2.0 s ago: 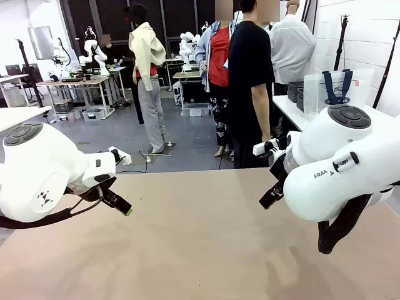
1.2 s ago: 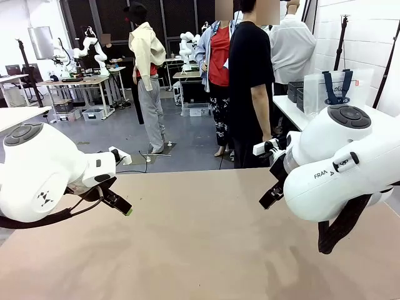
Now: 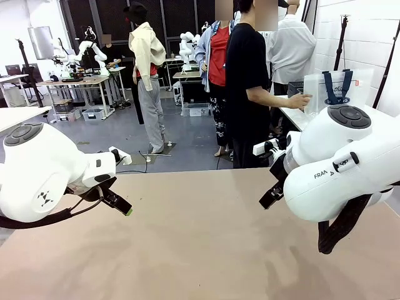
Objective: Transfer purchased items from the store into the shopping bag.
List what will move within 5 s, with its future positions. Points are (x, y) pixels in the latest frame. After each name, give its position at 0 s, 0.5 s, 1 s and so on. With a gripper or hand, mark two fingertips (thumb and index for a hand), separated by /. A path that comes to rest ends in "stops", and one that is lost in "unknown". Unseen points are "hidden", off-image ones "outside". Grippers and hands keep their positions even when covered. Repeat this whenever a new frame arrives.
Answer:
translucent shopping bag with navy handles: (338, 96) (339, 96) (331, 91) (319, 86) (309, 81) (296, 88) (284, 94) (258, 114) (227, 133) (215, 157) (202, 182)
hand on the left: (304, 94)/(312, 96) (308, 91)/(313, 92) (301, 86)/(305, 88) (291, 81)/(294, 84) (281, 76)/(284, 81) (263, 83)/(266, 87) (245, 89)/(248, 94) (221, 95)/(222, 100) (214, 103)/(214, 109) (203, 120)/(203, 128) (193, 138)/(191, 146)
hand on the right: outside outside outside outside (287, 83)/(293, 89) (306, 93)/(310, 98) (324, 102)/(327, 106) (288, 141)/(281, 148) (248, 156)/(250, 166) (234, 173)/(238, 184) (221, 189)/(226, 203)

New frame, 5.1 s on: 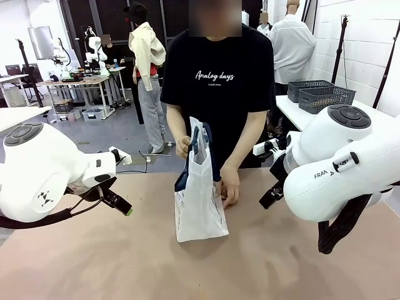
hand on the left: (191, 141)/(189, 149) (190, 144)/(188, 151) (189, 143)/(188, 149) (189, 151)/(186, 158) (188, 157)/(185, 163) (187, 158)/(184, 163) (191, 159)/(189, 165) (212, 159)/(210, 166) (244, 155)/(241, 162) (266, 150)/(262, 156) (278, 152)/(272, 158)
hand on the right: (218, 193)/(224, 207) (217, 192)/(223, 207) (228, 174)/(233, 186) (257, 154)/(263, 160) (264, 157)/(269, 162) (263, 156)/(267, 161) (251, 151)/(254, 157) (239, 144)/(241, 151) outside outside (299, 93)/(297, 102)
robot's left gripper: (130, 214)/(110, 202) (134, 212)/(115, 201) (128, 174)/(110, 166) (147, 143)/(128, 137) (152, 141)/(133, 134) (151, 140)/(132, 134) (151, 143)/(133, 138) (156, 130)/(136, 128) (176, 125)/(155, 126) (179, 128)/(159, 129) (181, 123)/(160, 126)
robot's right gripper: (284, 192)/(263, 207) (281, 181)/(260, 197) (277, 164)/(257, 182) (301, 137)/(282, 155) (315, 132)/(296, 150) (310, 134)/(291, 152) (302, 131)/(282, 147) (269, 118)/(248, 129) (244, 114)/(222, 123) (241, 117)/(218, 124) (229, 127)/(205, 134)

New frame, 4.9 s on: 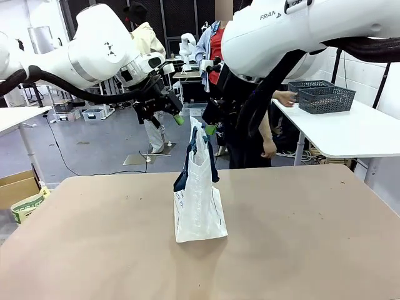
gray plastic basket: (326, 100) (326, 100) (327, 98) (328, 96) (329, 94) (325, 99) (321, 103) (308, 114) (292, 126) (291, 142) (290, 157)
brown spiral notebook: hidden hidden hidden hidden hidden hidden hidden hidden (291, 127) (289, 141) (286, 155)
hand on the left: (276, 152)/(270, 157) (286, 154)/(279, 161) (286, 147)/(280, 154) (284, 137)/(280, 145) (284, 121)/(281, 129) (286, 113)/(286, 121) (289, 105)/(292, 114) (276, 110)/(278, 121) (260, 119)/(259, 131) (258, 124)/(255, 141) (257, 128)/(252, 151)
hand on the right: (297, 94)/(295, 102) (308, 92)/(305, 100) (309, 90)/(308, 100) (309, 88)/(308, 100) (307, 86)/(307, 99) (299, 90)/(300, 101) (291, 94)/(293, 102) (283, 99)/(286, 107) (274, 105)/(279, 113) (274, 114)/(283, 123) (273, 125)/(286, 134)
robot's left gripper: (182, 125)/(161, 128) (180, 120)/(159, 123) (180, 120)/(159, 124) (184, 118)/(164, 122) (197, 124)/(175, 129) (202, 125)/(180, 132) (203, 133)/(180, 139) (199, 138)/(177, 144) (201, 130)/(179, 137) (203, 134)/(181, 141) (192, 137)/(174, 141)
robot's right gripper: (232, 126)/(208, 133) (218, 125)/(193, 131) (218, 130)/(193, 136) (223, 138)/(198, 143) (228, 140)/(203, 144) (229, 142)/(204, 147) (230, 145)/(205, 150) (230, 146)/(205, 151) (230, 148)/(205, 153) (230, 150)/(205, 155) (224, 148)/(204, 153)

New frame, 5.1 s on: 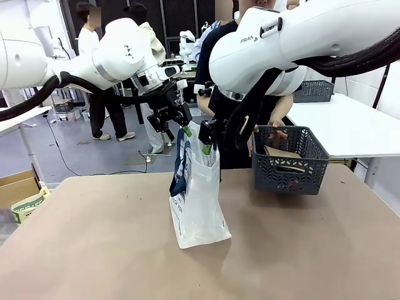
translucent shopping bag with navy handles: (198, 188) (197, 184) (193, 178) (189, 176) (186, 178) (181, 178) (181, 178) (182, 178) (185, 179) stops
gray plastic basket: (290, 161) (293, 178) (294, 191) (294, 197) stops
brown spiral notebook: (285, 158) (287, 174) (288, 186) (288, 194) (289, 195) (289, 195) (289, 195) (289, 195) (289, 195) (289, 194) (301, 160)
red and black stationery tool: (294, 184) (300, 206) (302, 222) (303, 230) stops
hand on the left: (257, 129)/(252, 153) (255, 144)/(250, 168) (254, 155)/(250, 177) (251, 162)/(248, 184) (248, 164)/(247, 183) (244, 159)/(245, 172) (245, 155)/(244, 165) (251, 155)/(245, 163) (251, 146)/(244, 154) (247, 134)/(246, 142) (250, 131)/(248, 137)
hand on the right: (273, 127)/(286, 136) (272, 139)/(286, 149) (270, 148)/(287, 159) (269, 153)/(284, 164) (271, 151)/(282, 163) (275, 142)/(278, 154) (277, 141)/(278, 151) (278, 151)/(281, 159) (277, 148)/(282, 156) (283, 191)/(312, 199) (300, 155)/(317, 160)
robot's left gripper: (190, 137)/(174, 141) (186, 139)/(180, 140) (163, 139)/(162, 140) (143, 142)/(143, 142) (137, 146)/(137, 146) (141, 146)/(141, 146) (142, 146)/(142, 146) (143, 148)/(143, 148) stops
robot's right gripper: (221, 149)/(204, 153) (213, 153)/(209, 155) (218, 149)/(218, 149) (229, 150)/(229, 150) (233, 154)/(233, 154) (207, 152)/(207, 152) (211, 153)/(211, 154) (219, 155)/(219, 155) (223, 154)/(223, 155) stops

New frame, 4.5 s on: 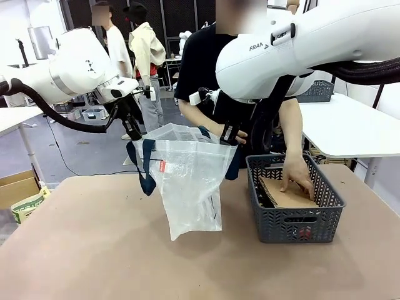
brown spiral notebook: (289, 194) (301, 160) (309, 132) (307, 132) (304, 132) (308, 129) (266, 123) (230, 124) (196, 127) (183, 157) (192, 190)
white and blue pen: hidden hidden (286, 204) (285, 204) (283, 204) (279, 167) (204, 100) (184, 82) (177, 77) (174, 90) hidden
black-handled scissors: hidden hidden (273, 199) (273, 200) (273, 202) (275, 169) (202, 104) (181, 84) (175, 75) (174, 88) hidden
hand on the left: (247, 134)/(246, 142) (250, 131)/(248, 137) (254, 133)/(253, 139) (264, 162)/(266, 167) (273, 191)/(278, 196) (278, 163)/(271, 172) (205, 105)/(200, 114) (184, 85)/(179, 96) (176, 76)/(171, 88) (176, 85)/(168, 94) (180, 122)/(170, 129)
hand on the right: (283, 191)/(312, 199) (300, 155)/(317, 160) (313, 127)/(320, 130) (309, 127)/(315, 132) (305, 128)/(310, 134) (313, 126)/(315, 134) (266, 115)/(266, 124) (231, 115)/(231, 127) (200, 118)/(201, 133) (217, 117)/(219, 129) (267, 133)/(271, 139)

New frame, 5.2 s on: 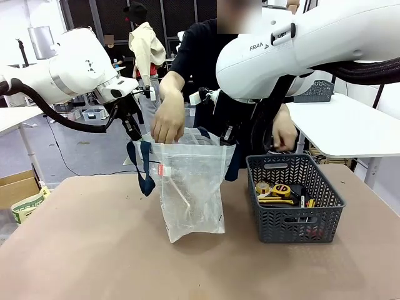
white marker with black cap: (303, 201) (303, 201) (302, 199) (300, 164) (299, 126) (288, 123) hidden hidden hidden (177, 105) (177, 121)
small yellow utility knife: (310, 207) (310, 207) (303, 202) (302, 166) (312, 127) (300, 125) hidden hidden hidden (186, 124) (186, 139)
red and black stationery tool: (311, 231) (311, 231) (313, 231) (314, 231) (316, 232) (316, 231) hidden hidden (174, 130) hidden hidden
hand on the left: (179, 137)/(170, 144) (278, 170)/(271, 178) (284, 185)/(273, 197) (292, 195)/(285, 211) (302, 208)/(307, 221) (303, 211)/(311, 223) (274, 164)/(277, 174) (224, 127)/(218, 138) (180, 119)/(169, 132) (179, 108)/(173, 117) (176, 107)/(171, 121)
hand on the right: (276, 146)/(281, 151) (291, 201)/(312, 206) (293, 195)/(308, 202) (295, 165)/(305, 169) (304, 125)/(314, 133) (295, 121)/(302, 131) (284, 117)/(289, 124) (251, 103)/(254, 109) (205, 93)/(209, 103) (187, 107)/(197, 125) (179, 115)/(193, 139)

